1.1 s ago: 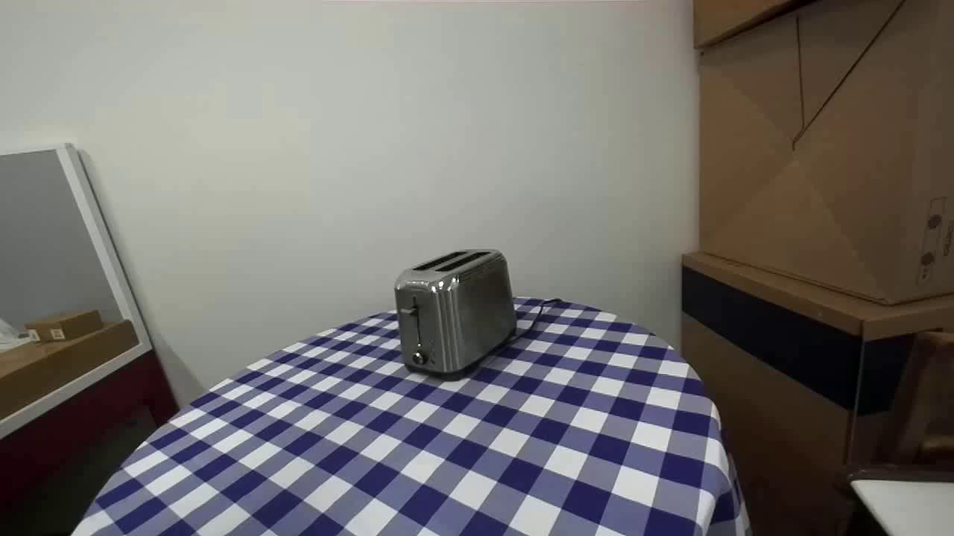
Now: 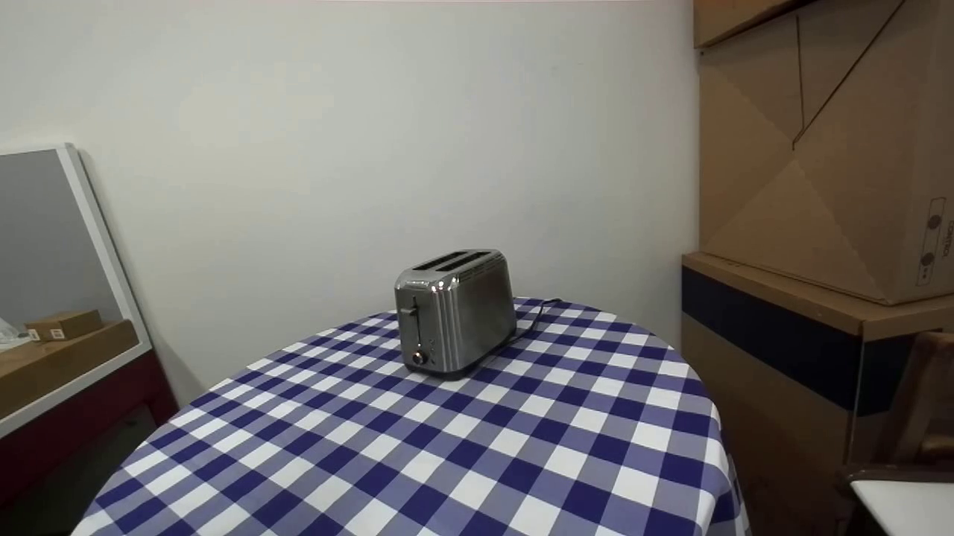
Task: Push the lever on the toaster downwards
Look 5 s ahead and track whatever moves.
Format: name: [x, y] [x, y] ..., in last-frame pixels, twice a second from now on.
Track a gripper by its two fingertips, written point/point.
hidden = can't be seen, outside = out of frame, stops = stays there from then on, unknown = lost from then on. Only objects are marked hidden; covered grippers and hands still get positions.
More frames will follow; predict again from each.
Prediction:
toaster lever: [407, 311] [407, 311] [407, 311] [407, 311] [407, 311] [407, 311] [410, 320] [414, 331] [417, 342] stops
gripper: outside [354, 50]/[292, 71] [383, 136]/[356, 142] [386, 191]/[386, 191] [394, 235]/[393, 235] [406, 274]/[405, 274] [415, 297]/[415, 297] [417, 327]/[417, 327] [420, 339]/[419, 339] [414, 323]/[414, 323] [379, 262]/[378, 262]

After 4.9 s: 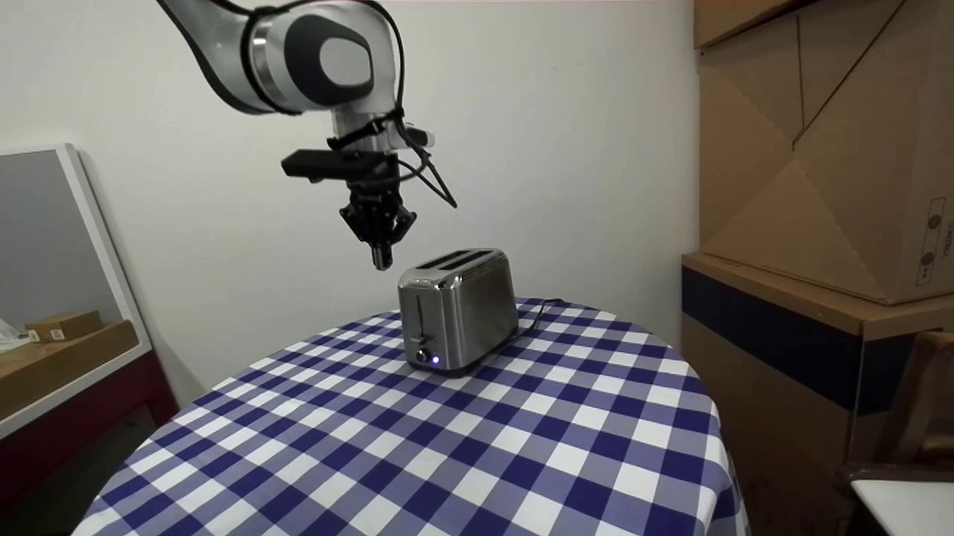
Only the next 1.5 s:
gripper: [387, 271]/[386, 271] [344, 203]/[339, 203] [336, 176]/[296, 181] [358, 159]/[300, 171]

